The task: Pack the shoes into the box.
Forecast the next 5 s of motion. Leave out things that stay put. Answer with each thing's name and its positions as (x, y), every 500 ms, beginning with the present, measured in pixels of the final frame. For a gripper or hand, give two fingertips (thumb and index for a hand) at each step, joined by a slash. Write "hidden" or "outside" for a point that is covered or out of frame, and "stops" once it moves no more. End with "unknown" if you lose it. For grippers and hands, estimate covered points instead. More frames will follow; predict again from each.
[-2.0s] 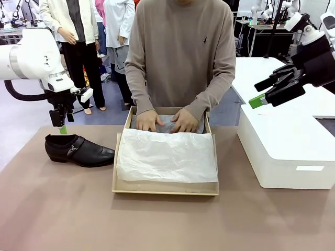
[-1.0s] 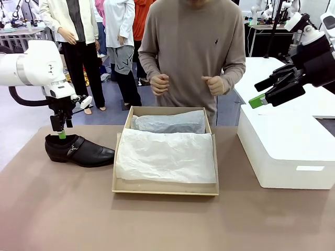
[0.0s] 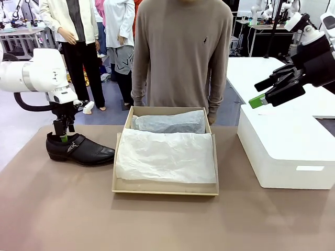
black leather shoe with buckle: (80, 150) (80, 150) (80, 150) (80, 150) (80, 150) (80, 151) (81, 146) (81, 146) (79, 139) (77, 121) (76, 110)
robot's left gripper: (65, 141)/(73, 132) (64, 132)/(71, 122) (65, 135)/(73, 124) (66, 138)/(74, 126) (63, 143)/(73, 133) (65, 143)/(72, 136) (68, 142)/(70, 139) (68, 139)/(68, 139) (63, 133)/(64, 133) (56, 114)/(56, 113) (56, 108)/(56, 108)

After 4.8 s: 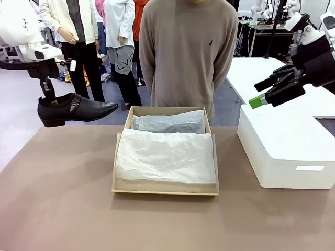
black leather shoe with buckle: (76, 110) (77, 109) (81, 107) (88, 104) (95, 102) (96, 103) (107, 99) (113, 99) (118, 100) (130, 101) (144, 101)
robot's left gripper: (56, 109)/(56, 108) (57, 109)/(57, 109) (58, 110)/(58, 110) (71, 103)/(71, 103) (81, 103)/(80, 103) (81, 105)/(80, 105) (98, 102)/(97, 102) (116, 105)/(115, 105) (113, 105)/(112, 105) (125, 106)/(124, 106) (155, 105)/(154, 106)

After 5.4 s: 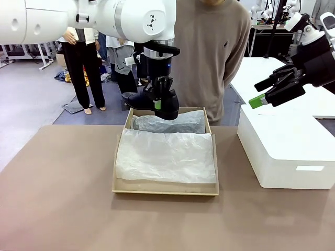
black leather shoe with buckle: (152, 103) (153, 104) (160, 108) (168, 112) (171, 114) (171, 116) (171, 120) (170, 122) (171, 124) (171, 135) (171, 135)
robot's left gripper: (160, 107)/(160, 107) (159, 107)/(159, 107) (173, 113)/(173, 114) (186, 115)/(186, 115) (190, 117)/(190, 118) (190, 120)/(190, 120) (190, 122)/(190, 123) (189, 125)/(188, 126) (189, 128)/(189, 129) (191, 121)/(190, 128) (191, 102)/(190, 114)

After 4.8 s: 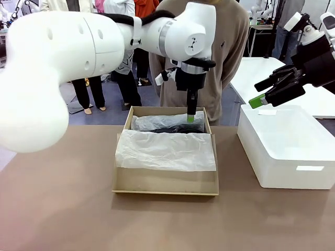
white tissue paper sheet: (165, 151) (165, 151) (165, 151) (165, 151) (165, 151) (165, 151) (166, 150) (166, 149) (166, 147) (166, 138) (166, 127)
hand on the left: outside outside (159, 109)/(156, 113) (155, 109)/(152, 113) (178, 87)/(175, 93) (175, 93)/(171, 98) (173, 99)/(169, 107) (171, 105)/(167, 115) (170, 107)/(166, 116) (163, 108)/(158, 115) (154, 110)/(148, 114)
hand on the right: outside outside outside (217, 116)/(219, 119) (205, 88)/(206, 96) (182, 120)/(186, 133) (177, 126)/(182, 136) (173, 133)/(177, 139) (172, 142)/(179, 154) (174, 132)/(179, 142) (176, 118)/(179, 123)
robot's left gripper: (191, 110)/(190, 121) (192, 106)/(191, 119) (193, 107)/(191, 120) (194, 106)/(190, 118) (176, 96)/(159, 102) (153, 91)/(127, 93) (148, 92)/(122, 93) (148, 93)/(122, 93) (120, 92)/(101, 86) (112, 93)/(95, 86) (112, 93)/(95, 86)

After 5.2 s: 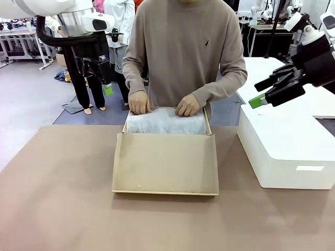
hand on the left: (151, 111)/(144, 113) (152, 106)/(146, 106) (154, 121)/(142, 130) (171, 87)/(167, 94) (169, 100)/(165, 104) outside outside outside outside outside outside
hand on the right: (176, 112)/(178, 115) (176, 109)/(179, 115) (161, 125)/(165, 132) (203, 93)/(209, 98) (218, 110)/(221, 114) outside outside outside outside outside outside
robot's left gripper: (109, 94)/(94, 87) (112, 94)/(96, 87) (102, 98)/(93, 89) (77, 96)/(81, 86) (79, 97)/(82, 86) (81, 100)/(84, 92) (87, 104)/(89, 101) (90, 115)/(90, 115) (90, 116)/(90, 116) (94, 120)/(94, 120) (103, 132)/(103, 132)

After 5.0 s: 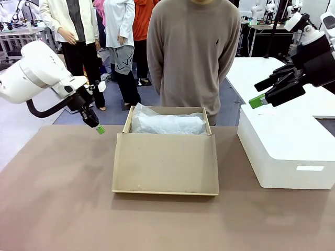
cardboard shoebox lid: (165, 164) (165, 164) (165, 164) (165, 164) (165, 164) (165, 164) (165, 164) (165, 164) (166, 161) (166, 151) (167, 143)
robot's left gripper: (103, 132)/(103, 132) (105, 135)/(105, 135) (106, 138)/(106, 138) (111, 146)/(111, 146) (114, 150)/(114, 150) (120, 155)/(120, 155) (122, 157)/(122, 157) (123, 157)/(123, 157) (121, 156)/(121, 156) (121, 148)/(121, 148) (124, 138)/(124, 138)

